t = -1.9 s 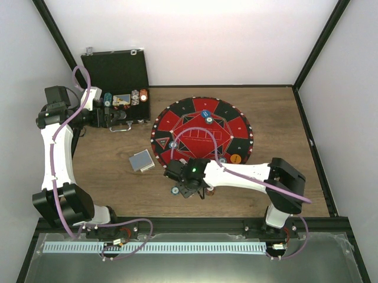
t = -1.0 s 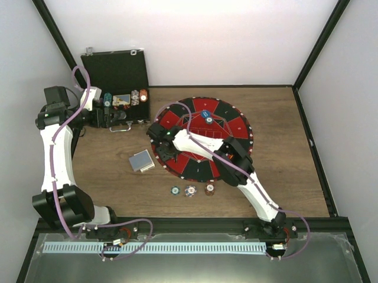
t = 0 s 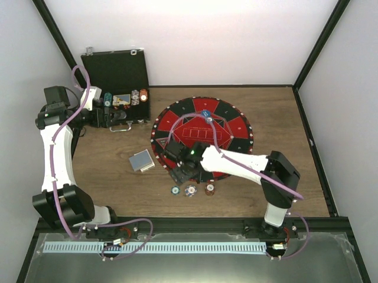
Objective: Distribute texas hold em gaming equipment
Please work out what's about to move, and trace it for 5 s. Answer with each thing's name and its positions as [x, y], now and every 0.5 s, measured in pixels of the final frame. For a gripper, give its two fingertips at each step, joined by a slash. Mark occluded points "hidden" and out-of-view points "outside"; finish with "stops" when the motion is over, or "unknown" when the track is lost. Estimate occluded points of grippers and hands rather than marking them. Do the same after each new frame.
purple and white poker chip: [191, 190] hidden hidden hidden hidden hidden hidden hidden [197, 122] stops
right gripper: [180, 180]/[188, 172] [183, 188]/[192, 180] [187, 193]/[195, 186] [187, 189]/[195, 182] [188, 165]/[196, 160] [189, 142]/[198, 138] [193, 125]/[201, 121] [193, 124]/[202, 120] [189, 116]/[199, 111] [184, 155]/[194, 148] [181, 185]/[190, 176]

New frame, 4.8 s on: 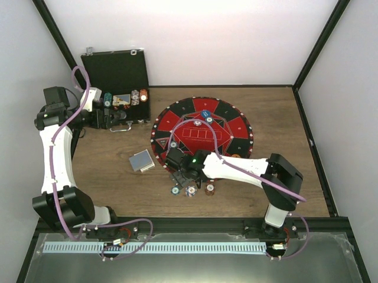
purple and white poker chip: [191, 190] [191, 190] hidden hidden hidden hidden hidden hidden hidden [228, 149] [228, 149]
right gripper: [181, 183]/[190, 175] [181, 188]/[190, 180] [185, 191]/[193, 184] [188, 193]/[195, 186] [188, 191]/[195, 184] [195, 173]/[203, 167] [212, 155]/[220, 151] [223, 151]/[232, 147] [222, 151]/[231, 147] [209, 155]/[219, 151] [197, 182]/[208, 176]

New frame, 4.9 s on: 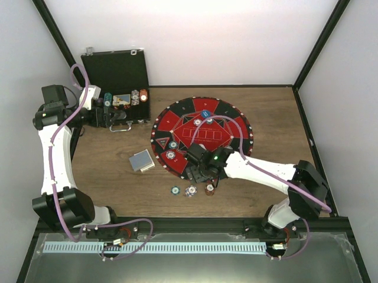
red-brown poker chip: [210, 187] hidden hidden hidden hidden hidden hidden hidden hidden [178, 161] [178, 161]
right gripper: [196, 179]/[206, 173] [204, 191]/[214, 185] [205, 191]/[214, 185] [205, 190]/[214, 185] [205, 190]/[214, 185] [191, 175]/[199, 169] [178, 164]/[185, 157] [176, 164]/[183, 157] [183, 169]/[192, 162] [201, 186]/[211, 180] [205, 190]/[214, 185]

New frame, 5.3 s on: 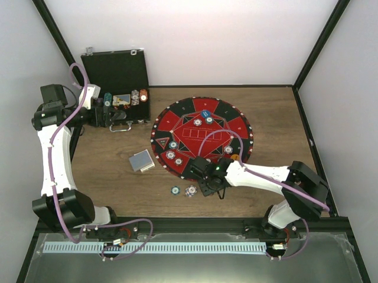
right gripper: [206, 190]/[214, 186] [206, 190]/[214, 186] [205, 183]/[213, 178] [211, 147]/[220, 144] [215, 126]/[224, 124] [216, 120]/[225, 119] [215, 119]/[226, 118] [217, 115]/[228, 114] [207, 153]/[218, 149] [204, 190]/[214, 184] [206, 192]/[214, 187]

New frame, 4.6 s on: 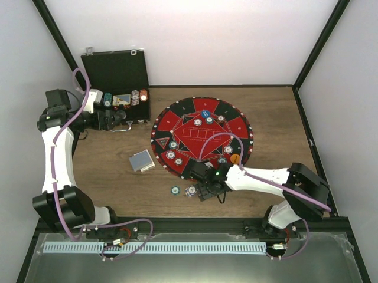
left gripper: [124, 116]/[124, 125] [124, 116]/[124, 125] [124, 116]/[124, 125] [124, 118]/[123, 127] [124, 128]/[121, 136] [132, 147]/[125, 156] [139, 160]/[130, 170] [142, 161]/[132, 171] stops
right gripper: [204, 193]/[215, 187] [206, 192]/[214, 187] [206, 192]/[214, 187] [207, 180]/[216, 175] [216, 174]/[224, 169] [214, 173]/[224, 168] [211, 170]/[223, 166] stops

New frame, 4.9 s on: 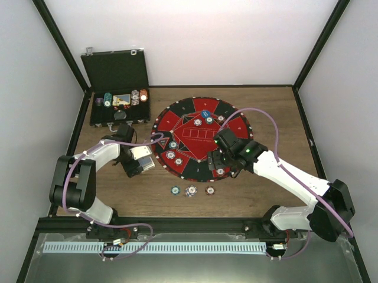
blue-backed deck of cards: [141, 160] [141, 160] [141, 158] [139, 154] [153, 157] [159, 160] [161, 161] [161, 162] [161, 164] stops
left gripper: [141, 162]/[133, 173] [141, 161]/[134, 170] [141, 160]/[134, 168] [138, 157]/[133, 164] [151, 156]/[149, 164] [156, 158]/[155, 166] [158, 159]/[156, 167] [158, 160]/[157, 168] [159, 162]/[158, 170] stops
right gripper: [211, 167]/[223, 163] [212, 167]/[224, 163] [211, 168]/[223, 164] [200, 167]/[205, 158] [174, 158]/[176, 154] [167, 160]/[168, 155] [163, 163]/[163, 157] [162, 164]/[162, 159] [162, 164]/[162, 160] [161, 164]/[161, 161] [160, 160]/[160, 158]

